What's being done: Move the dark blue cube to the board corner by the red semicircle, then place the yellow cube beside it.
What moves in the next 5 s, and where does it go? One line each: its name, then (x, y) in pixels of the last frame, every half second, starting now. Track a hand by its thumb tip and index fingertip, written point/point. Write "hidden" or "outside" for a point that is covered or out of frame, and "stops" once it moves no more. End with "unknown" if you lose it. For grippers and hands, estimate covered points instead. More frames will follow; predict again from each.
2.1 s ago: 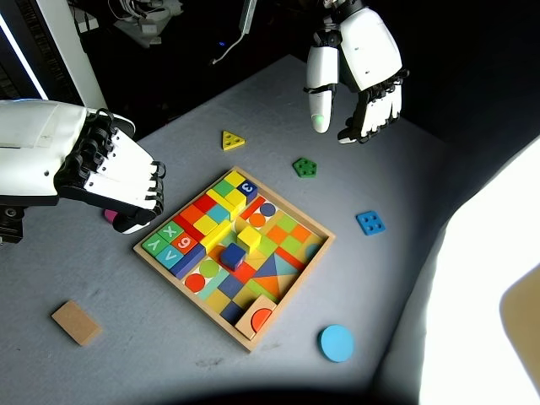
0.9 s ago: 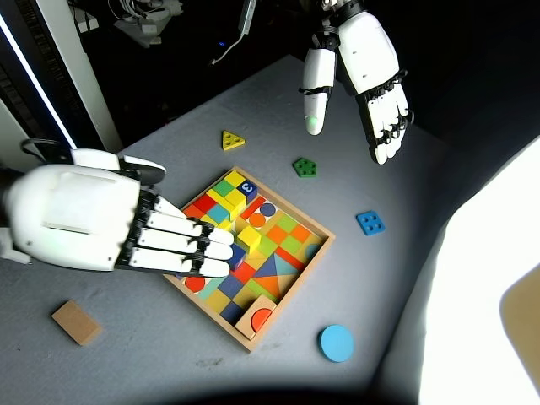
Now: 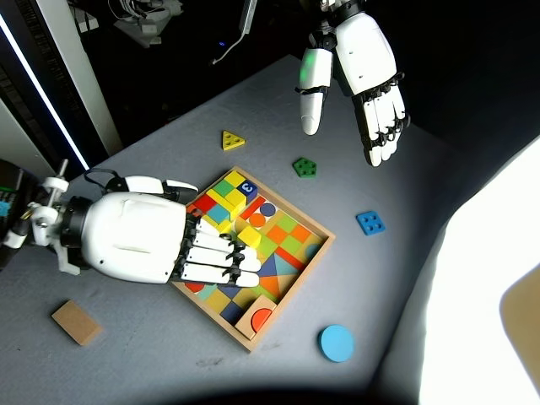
dark blue cube: hidden hidden hidden hidden (239, 275) (235, 289) (234, 299) (234, 309) hidden (233, 311) (233, 311)
left robot hand: (197, 192)/(232, 245) (203, 194)/(236, 245) (206, 202)/(239, 251) (207, 202)/(240, 251) (208, 220)/(238, 269) (206, 237)/(233, 287) (207, 247)/(233, 300) (208, 256)/(234, 313) (213, 245)/(241, 302) (206, 247)/(233, 303) (209, 250)/(236, 305)
right robot hand: (310, 133)/(375, 165) (310, 134)/(374, 165) (313, 131)/(380, 163) (286, 126)/(352, 165) (296, 125)/(363, 161) (289, 123)/(353, 160) (289, 122)/(355, 160) (290, 121)/(357, 160) (285, 120)/(351, 161) (280, 119)/(345, 162) (275, 119)/(339, 161)

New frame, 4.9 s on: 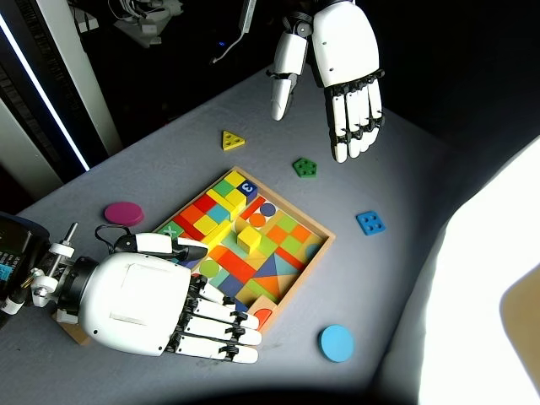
left robot hand: (208, 251)/(235, 305) (216, 247)/(243, 304) (224, 187)/(256, 235) (228, 174)/(258, 216) (226, 182)/(256, 224) (225, 183)/(256, 224) (228, 197)/(257, 240) (230, 210)/(258, 254) (231, 222)/(259, 267) (233, 234)/(260, 280) (229, 243)/(256, 292)
right robot hand: (277, 119)/(340, 161) (269, 119)/(332, 163) (265, 120)/(326, 164) stops

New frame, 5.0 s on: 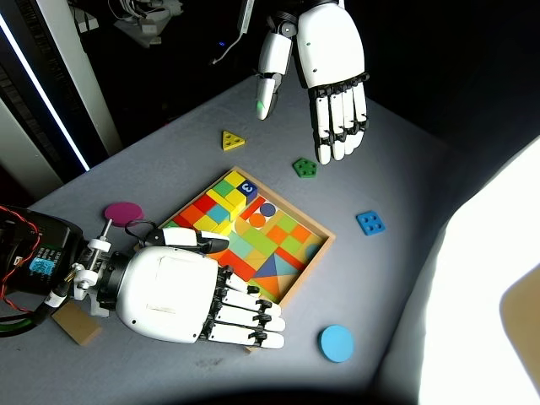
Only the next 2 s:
left robot hand: (229, 243)/(256, 292) (229, 251)/(253, 303) (197, 252)/(217, 312) (165, 252)/(181, 320) (139, 253)/(152, 327)
right robot hand: (262, 118)/(324, 163) (262, 118)/(324, 163) (263, 118)/(313, 151) (265, 118)/(301, 139) (267, 118)/(292, 129)

